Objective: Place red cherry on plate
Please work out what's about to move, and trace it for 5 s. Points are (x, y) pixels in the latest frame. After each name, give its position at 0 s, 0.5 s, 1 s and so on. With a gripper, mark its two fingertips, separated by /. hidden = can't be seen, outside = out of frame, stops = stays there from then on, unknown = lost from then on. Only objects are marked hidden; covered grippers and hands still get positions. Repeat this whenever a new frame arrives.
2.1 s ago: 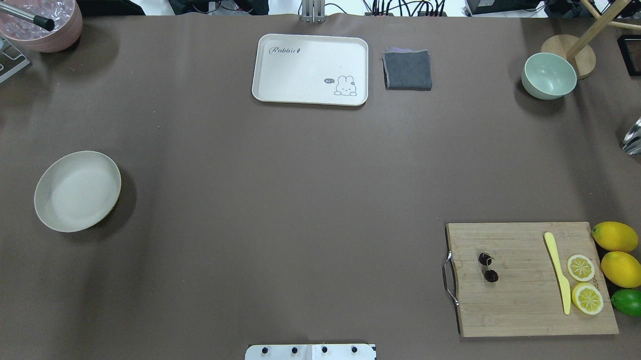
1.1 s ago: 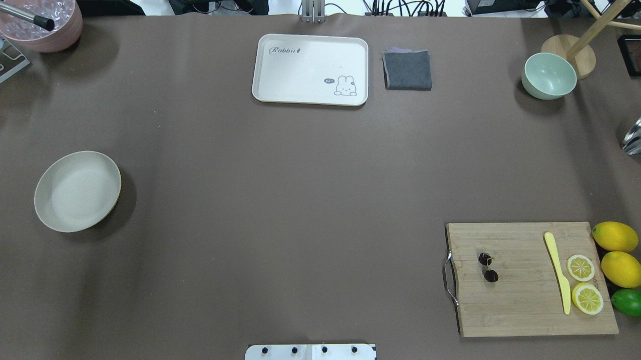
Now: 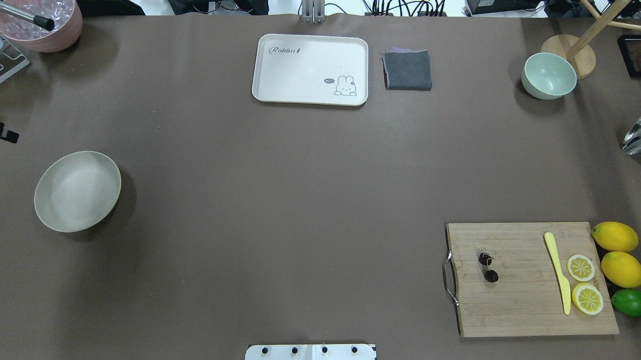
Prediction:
round cream plate: (78, 191) (78, 191) (78, 191) (78, 191) (78, 191) (80, 192) (86, 194) (86, 196) (105, 158) (187, 130) (264, 172)
robot's left gripper: outside/(15, 136) (28, 154)/(55, 157) (30, 163)/(54, 166) (27, 171)/(49, 176) (30, 176)/(50, 180) (50, 182)/(64, 185) (59, 185)/(62, 185) (55, 184)/(56, 184) (66, 145)/(68, 145) (157, 129)/(160, 128) (236, 178)/(239, 178)

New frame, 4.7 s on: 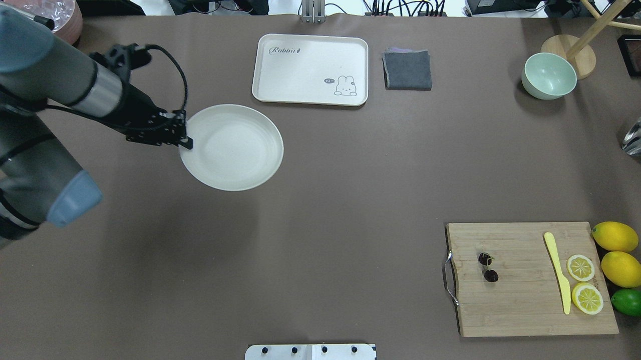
round cream plate: (231, 147) (278, 182) (295, 191) (306, 195) stops
robot's left gripper: (186, 142)/(189, 142) (250, 188)/(253, 187) (266, 192)/(268, 192) (266, 190)/(269, 190) (266, 190)/(271, 189) (243, 180)/(269, 174) (143, 145)/(177, 137) outside/(25, 124) outside outside outside
robot's right gripper: outside outside outside outside outside outside outside outside outside (526, 181)/(576, 182) (477, 219)/(523, 221)

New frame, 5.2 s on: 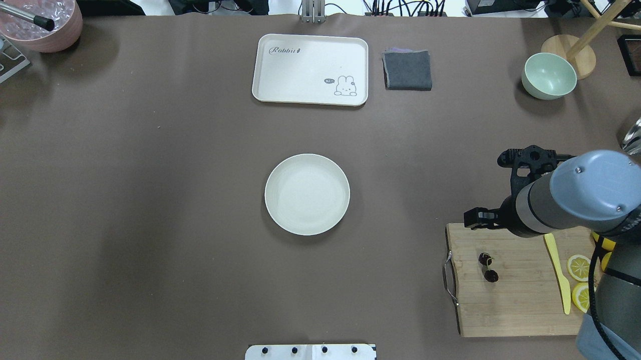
pair of dark red cherries: (489, 267) (489, 267) (489, 267) (488, 270) (488, 266) (506, 225) (485, 168) (402, 136) hidden hidden hidden
robot's right gripper: (472, 226)/(515, 228) (469, 235)/(507, 237) (468, 244)/(499, 246) (484, 257)/(495, 258) (488, 254)/(493, 255) (512, 218)/(518, 218) (487, 153)/(492, 154) (403, 122)/(409, 123) (331, 145)/(336, 145) (306, 175)/(310, 175) (308, 193)/(312, 192)

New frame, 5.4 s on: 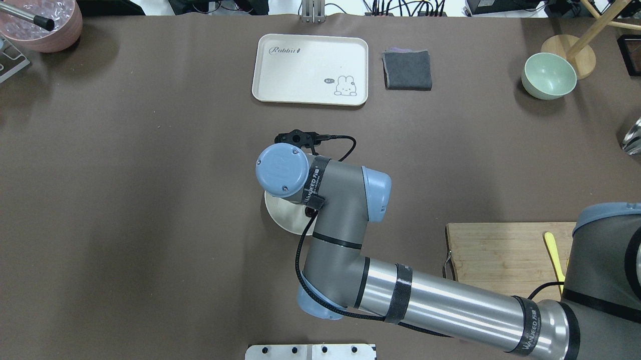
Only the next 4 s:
robot's right gripper: (306, 192)/(313, 192) (292, 164)/(330, 165) (393, 126)/(438, 121) (528, 90)/(570, 77) (638, 91)/outside outside outside outside outside

